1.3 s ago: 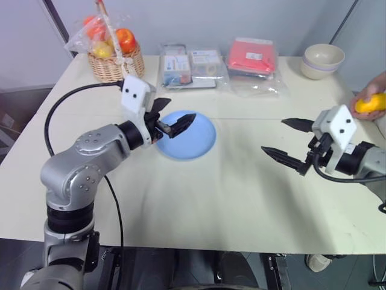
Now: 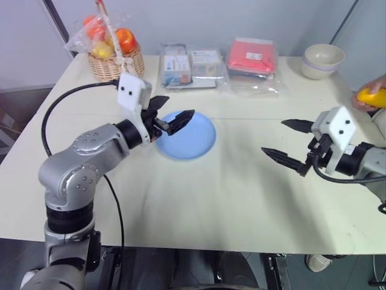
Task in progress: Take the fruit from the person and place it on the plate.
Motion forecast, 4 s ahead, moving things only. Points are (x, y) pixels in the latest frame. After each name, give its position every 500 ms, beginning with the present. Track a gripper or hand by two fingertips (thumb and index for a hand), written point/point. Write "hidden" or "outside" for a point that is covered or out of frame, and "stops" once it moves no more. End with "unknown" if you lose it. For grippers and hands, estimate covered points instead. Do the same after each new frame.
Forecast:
yellow mango: (374, 97) (304, 79) (223, 60) (221, 58) (218, 57) (210, 71) (192, 109) (187, 125) (181, 132)
left gripper: (169, 97)/(195, 111) (169, 97)/(195, 110) (168, 97)/(194, 109) (166, 97)/(192, 109) (163, 97)/(190, 108) (153, 94)/(180, 104) (142, 97)/(170, 106) (132, 113)/(161, 122) (133, 115)/(162, 124)
right gripper: (281, 121)/(261, 148) (281, 104)/(258, 129) (280, 82)/(255, 105) (242, 66)/(220, 81) (223, 63)/(204, 73) (213, 77)/(197, 86) (195, 112)/(182, 121) (191, 126)/(178, 136) (202, 118)/(185, 128)
hand on the left: (370, 92)/(354, 101) (296, 65)/(286, 73) (212, 38)/(207, 46) (210, 38)/(204, 45) (208, 39)/(202, 45) (252, 58)/(247, 55) (330, 103)/(321, 92) (345, 112)/(333, 103) (366, 112)/(359, 118)

